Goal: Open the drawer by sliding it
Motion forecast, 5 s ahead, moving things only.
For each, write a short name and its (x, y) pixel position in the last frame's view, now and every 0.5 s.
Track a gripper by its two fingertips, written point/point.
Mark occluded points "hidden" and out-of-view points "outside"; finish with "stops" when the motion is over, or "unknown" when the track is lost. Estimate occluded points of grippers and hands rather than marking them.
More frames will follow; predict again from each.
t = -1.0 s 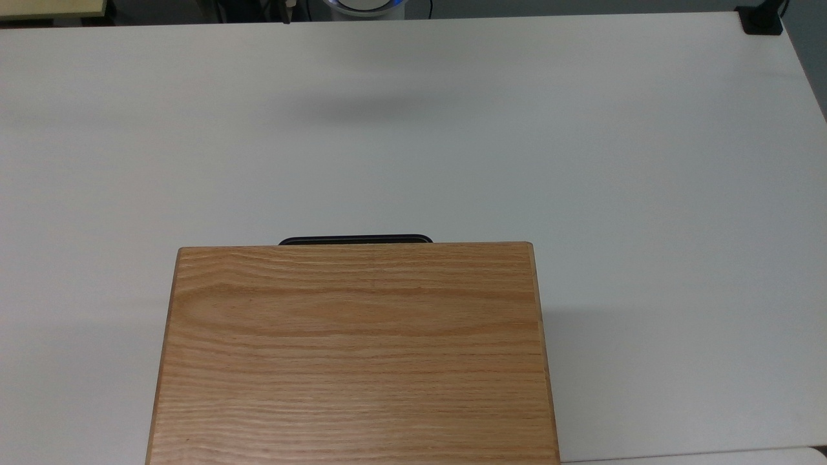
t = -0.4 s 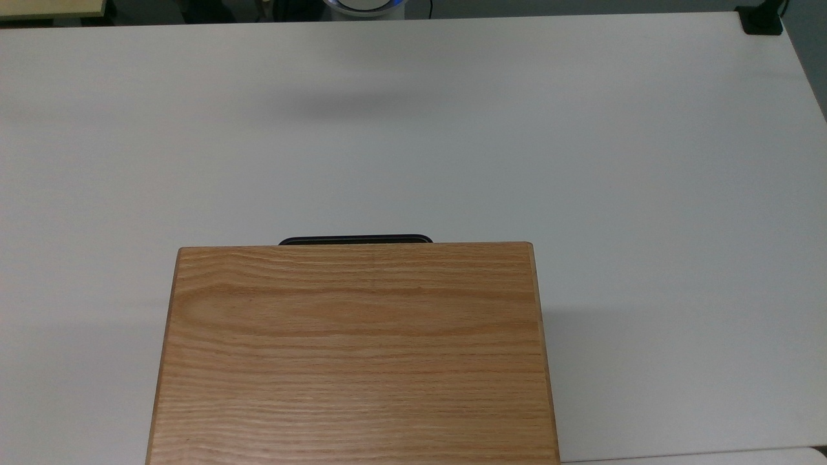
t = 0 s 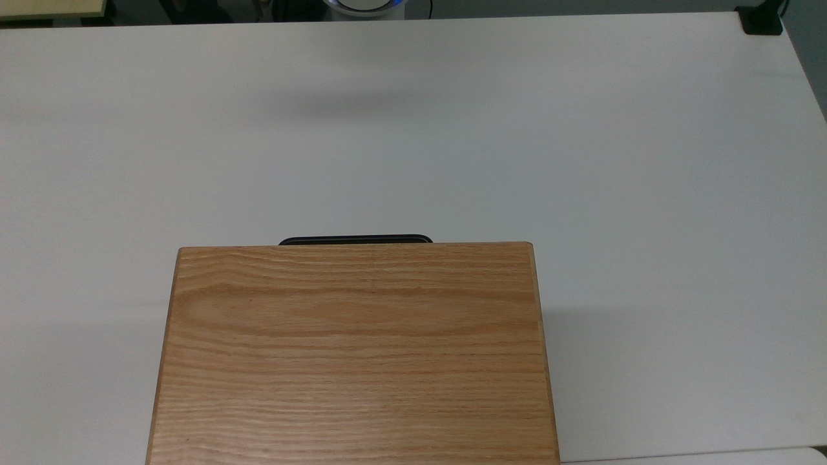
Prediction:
wooden drawer with black handle: (354, 364) (354, 364) (354, 364) (354, 364) (354, 364) (354, 364) (354, 364) (354, 364) (354, 363) (356, 328) (358, 257)
gripper: (190, 6)/(262, 13) (195, 7)/(268, 13) (218, 21)/(289, 24) (260, 83)/(333, 82) (275, 121)/(347, 131) (314, 143)/(359, 180) (357, 198)/(374, 239) (355, 229)/(363, 253) (357, 244)/(360, 253) (357, 214)/(360, 222) (360, 142)/(363, 149)

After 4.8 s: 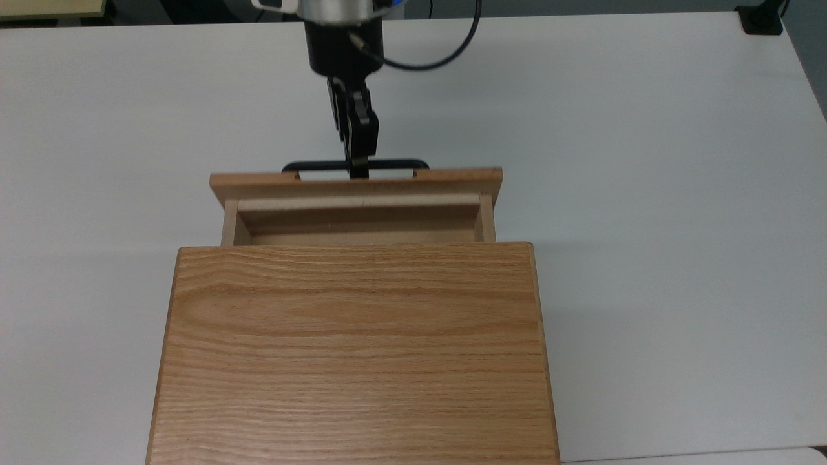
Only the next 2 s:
wooden drawer with black handle: (357, 283) (359, 215) (361, 174) (360, 165) (359, 165)
gripper: (358, 169)/(361, 176) (360, 107)/(364, 113) (361, 58)/(366, 64) (368, 31)/(391, 49) outside

